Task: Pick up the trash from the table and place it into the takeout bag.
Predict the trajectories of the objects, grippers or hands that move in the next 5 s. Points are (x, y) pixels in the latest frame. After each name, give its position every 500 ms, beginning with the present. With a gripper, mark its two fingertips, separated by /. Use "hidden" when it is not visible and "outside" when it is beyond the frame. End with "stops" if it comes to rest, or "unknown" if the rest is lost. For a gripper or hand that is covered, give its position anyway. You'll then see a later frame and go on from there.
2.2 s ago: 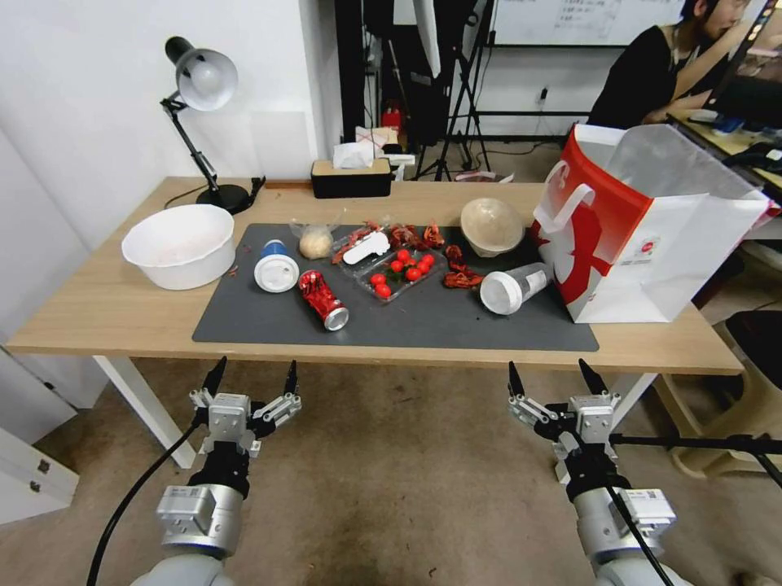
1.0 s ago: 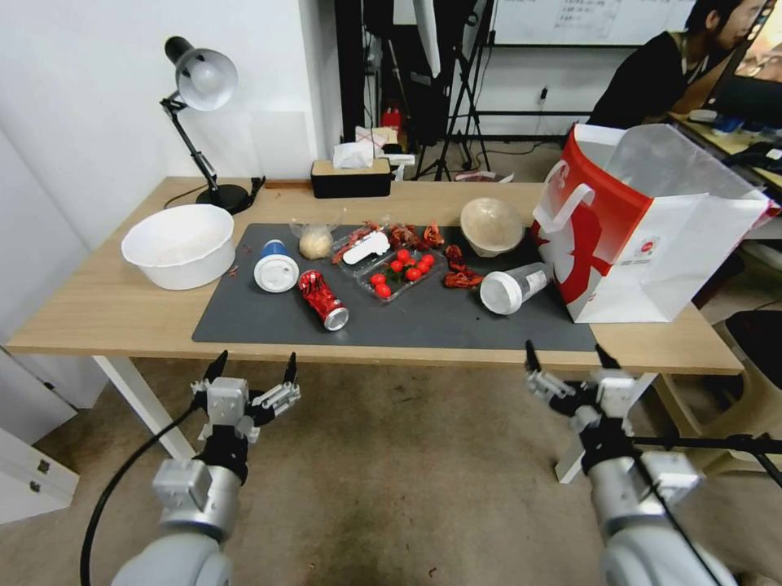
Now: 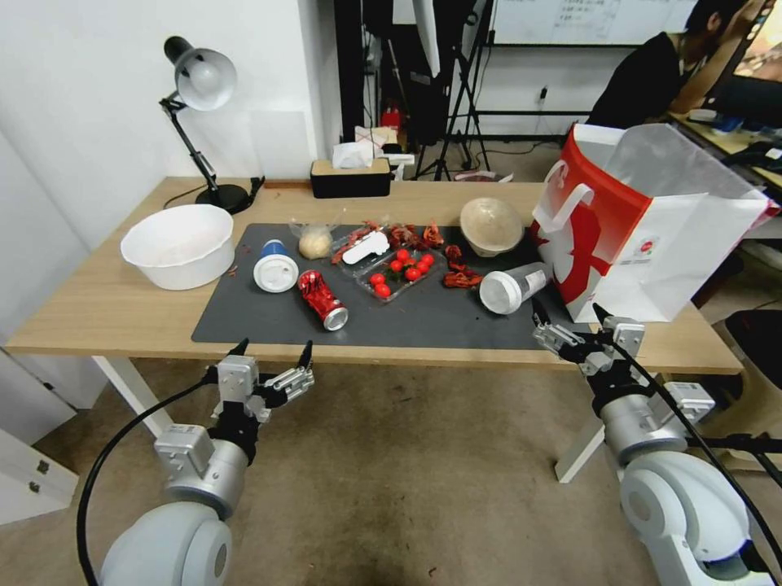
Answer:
clear plastic cup with white lid: (516, 287) (516, 287) (516, 287) (516, 287) (516, 286) (516, 286) (515, 285) (514, 283) (514, 280) (516, 237) (593, 157)
robot's right gripper: (593, 304)/(535, 300) (574, 295)/(521, 292) (552, 294)/(504, 293) (528, 296)/(486, 295) (525, 298)/(487, 297) (526, 300)/(494, 298) (525, 299)/(499, 297) (519, 299)/(505, 298) (513, 301)/(507, 301) (507, 261)/(501, 261) (601, 168)/(594, 169)

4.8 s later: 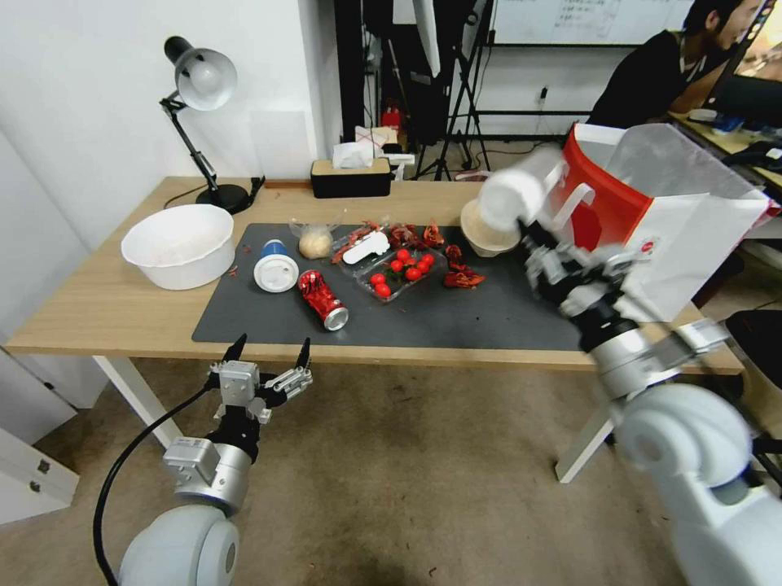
clear plastic cup with white lid: (522, 189) (699, 110) (699, 153) hidden hidden hidden hidden hidden hidden hidden hidden
robot's right gripper: (534, 216)/(527, 217) (703, 140)/(694, 140) (697, 173)/(687, 171) (711, 171)/(668, 157) (716, 154)/(655, 134) (653, 182)/(592, 172) (590, 287)/(525, 290) (563, 359)/(501, 360) (564, 349)/(504, 347) (543, 306)/(501, 289) (529, 261)/(498, 236)

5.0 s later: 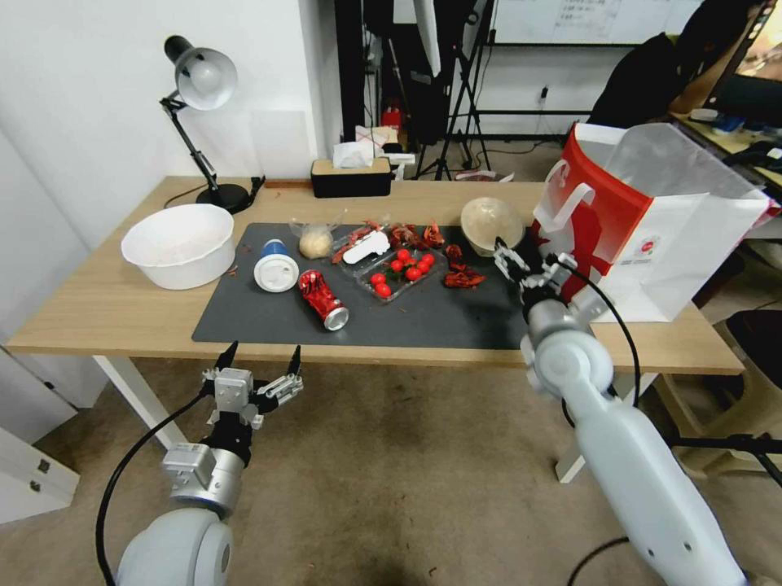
beige paper bowl: (492, 227) (492, 227) (492, 227) (490, 226) (481, 222) (475, 197) (495, 140) (571, 106) (646, 122) hidden hidden
robot's right gripper: (529, 261)/(498, 236) (515, 255)/(487, 228) (512, 256)/(488, 233) (506, 251)/(494, 239) (501, 246)/(500, 246) (500, 209)/(500, 208) (508, 158)/(508, 158) (665, 101)/(664, 101) (690, 134)/(688, 134) (724, 135)/(680, 128) (672, 112)/(611, 101)

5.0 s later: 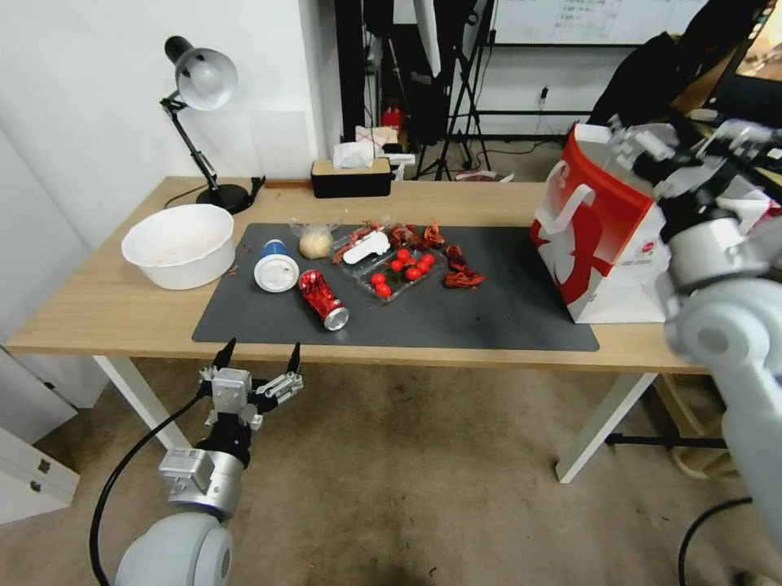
robot's left gripper: (237, 341)/(298, 345) (238, 343)/(298, 347) (238, 344)/(299, 348) (239, 344)/(299, 348) (241, 344)/(301, 349) (277, 338)/(333, 339) (301, 323)/(351, 314) (308, 317)/(355, 304) (307, 319)/(354, 306) (308, 318)/(353, 308) (307, 316)/(343, 308)
robot's right gripper: (672, 112)/(611, 101) (606, 214)/(542, 217) (594, 307)/(529, 307) (583, 352)/(519, 350) (580, 358)/(517, 355) (580, 358)/(518, 355) (576, 357)/(515, 353) stops

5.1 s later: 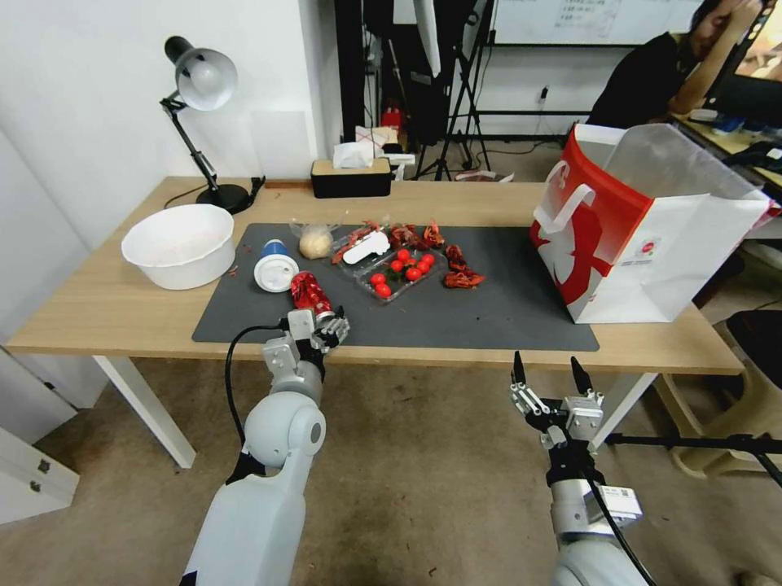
crushed red soda can: (313, 303) (307, 304) (305, 303) (327, 269) (374, 217) (476, 159) (575, 131) (609, 132) (643, 134) (655, 138) (659, 165)
robot's left gripper: (307, 316)/(341, 308) (301, 315)/(335, 308) (299, 314)/(321, 309) (309, 294)/(332, 293) (367, 223)/(390, 229) (465, 167)/(489, 177) (504, 153)/(530, 163) (600, 137)/(629, 150) (618, 143)/(647, 155) (631, 150)/(660, 163) (631, 150)/(671, 170)
robot's right gripper: (572, 360)/(517, 354) (571, 360)/(517, 355) (565, 360)/(513, 355) (566, 360)/(514, 355) (575, 358)/(525, 352) (581, 356)/(530, 350) (582, 356)/(529, 350) (587, 361)/(523, 354) (569, 355)/(507, 350) stops

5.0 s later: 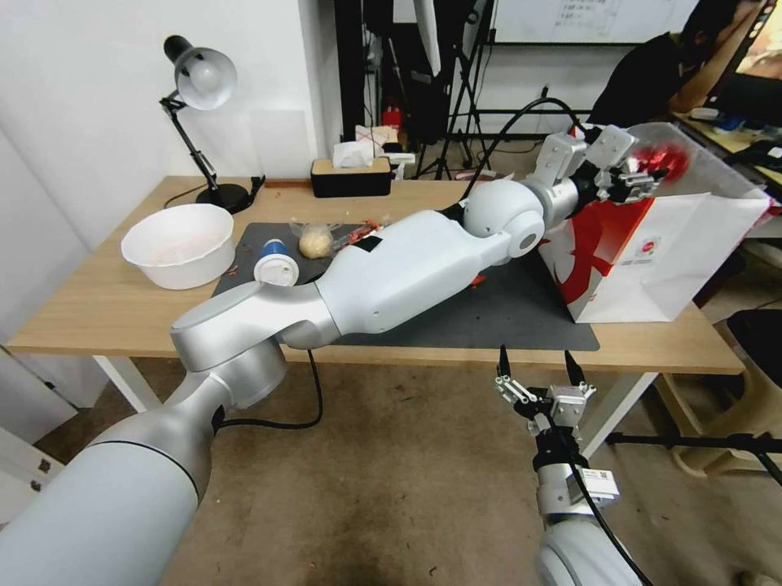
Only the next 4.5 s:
robot's left gripper: (631, 150)/(671, 170) (610, 134)/(673, 161) (495, 139)/(549, 154) (410, 161)/(459, 172) (320, 195)/(370, 204) (237, 269)/(292, 273) (205, 317)/(264, 319) (192, 344)/(252, 345) (202, 343)/(261, 345) (239, 310)/(293, 315)

